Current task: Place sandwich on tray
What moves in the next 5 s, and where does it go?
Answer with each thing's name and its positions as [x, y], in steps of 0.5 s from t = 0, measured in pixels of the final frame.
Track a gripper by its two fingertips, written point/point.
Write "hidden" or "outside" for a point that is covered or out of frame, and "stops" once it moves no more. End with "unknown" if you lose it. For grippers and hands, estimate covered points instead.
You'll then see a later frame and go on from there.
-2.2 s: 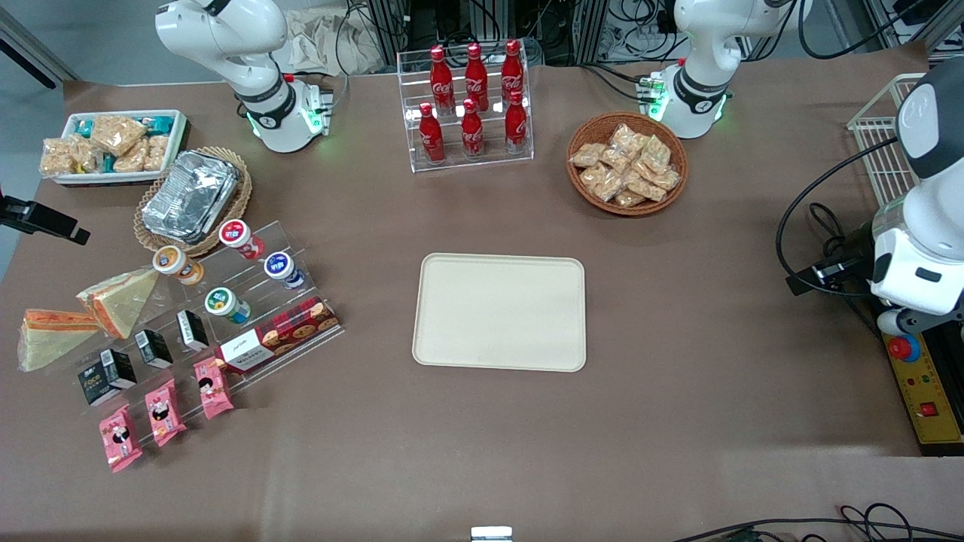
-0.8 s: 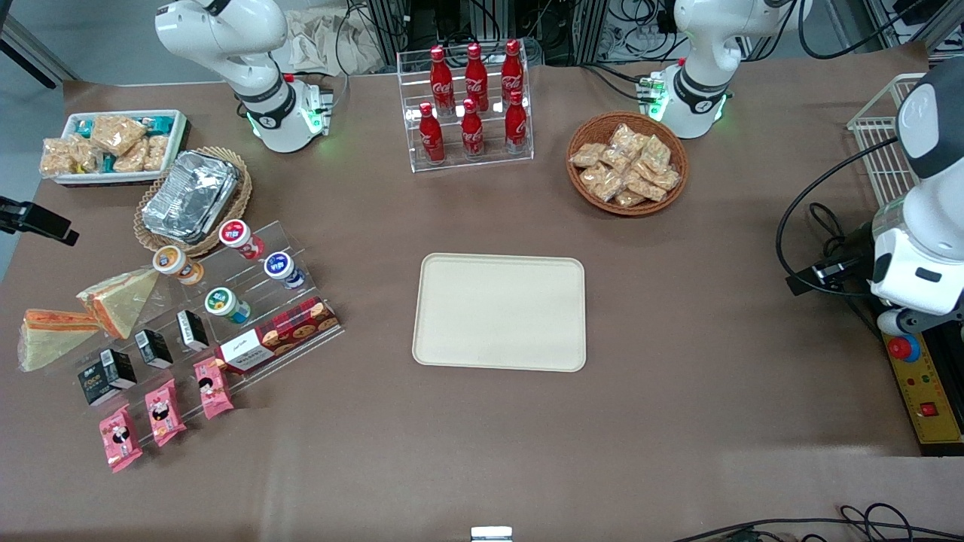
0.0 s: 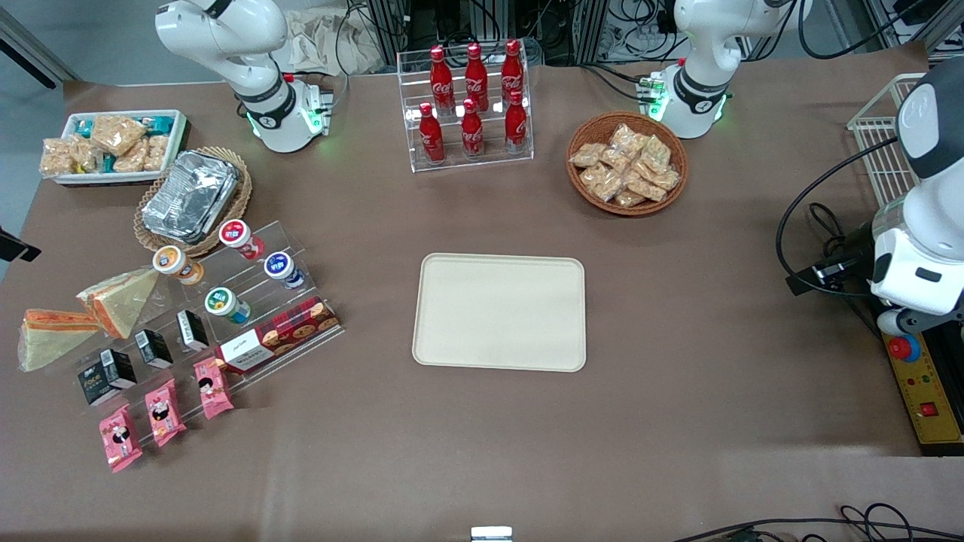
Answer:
wrapped triangular sandwich: [54, 336] [54, 336] [54, 336] [54, 336] [54, 336] [54, 336] [54, 335] [54, 334] [53, 333] [45, 328] [42, 311]
gripper: outside/[35, 256] [14, 223]/[30, 268] [0, 232]/[6, 280] outside [4, 296]/outside [21, 305]/[18, 347] [31, 310]/[28, 351] [44, 314]/[43, 353] [53, 325]/[54, 350] [39, 334]/[41, 345] [30, 308]/[37, 315]

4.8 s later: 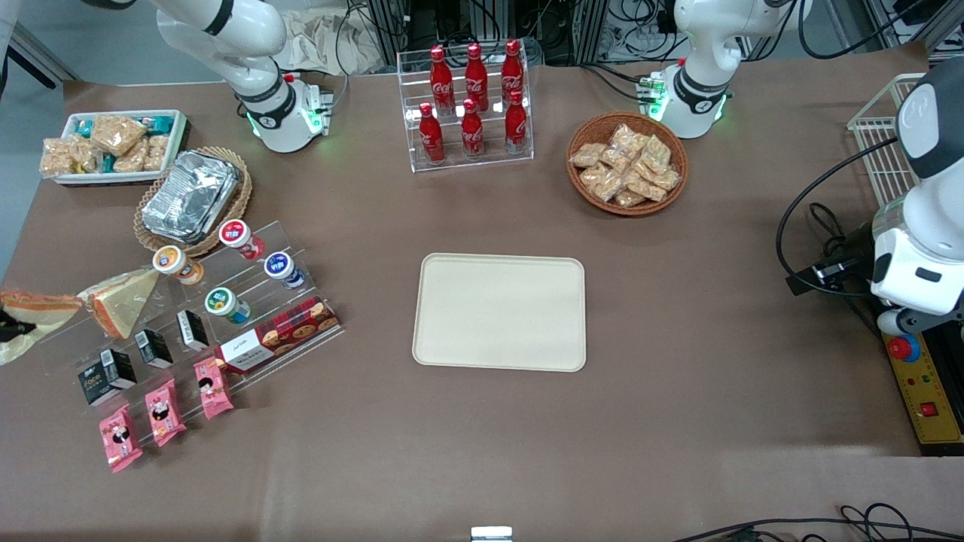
wrapped triangular sandwich: [33, 321] [57, 293] [132, 294] [255, 302] [358, 302] [432, 309] [506, 316] [497, 337] [510, 337] stops
gripper: [28, 321]/[32, 330] [56, 291]/[66, 297] [129, 291]/[141, 294] [247, 273]/[259, 272] [379, 271]/[390, 267] [455, 296]/[462, 290] [487, 312]/[492, 306] [490, 340]/[493, 333] [508, 343]/[513, 329] [499, 357]/[514, 323] [485, 358]/[508, 320]

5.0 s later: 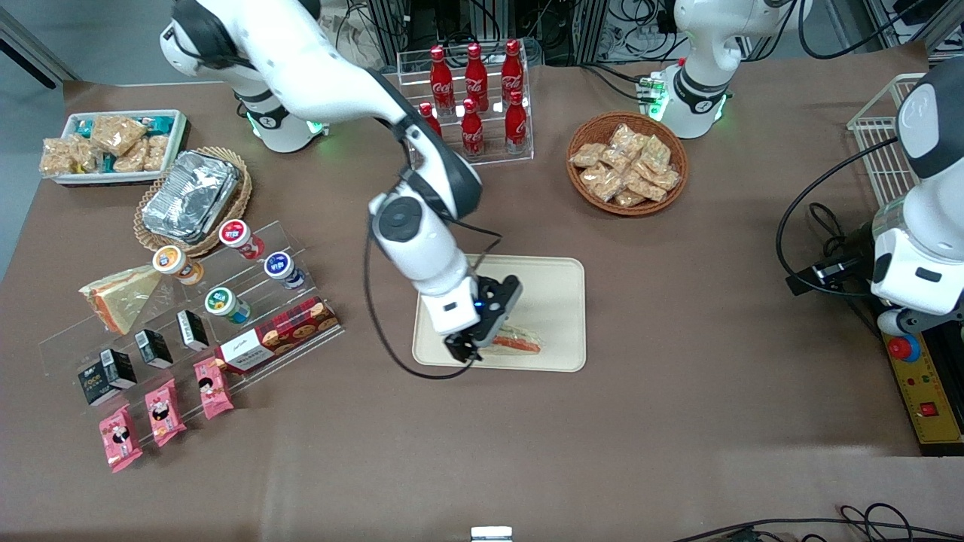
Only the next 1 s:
gripper: [480, 357]/[503, 319] [324, 350]/[363, 312] [175, 343]/[226, 322]

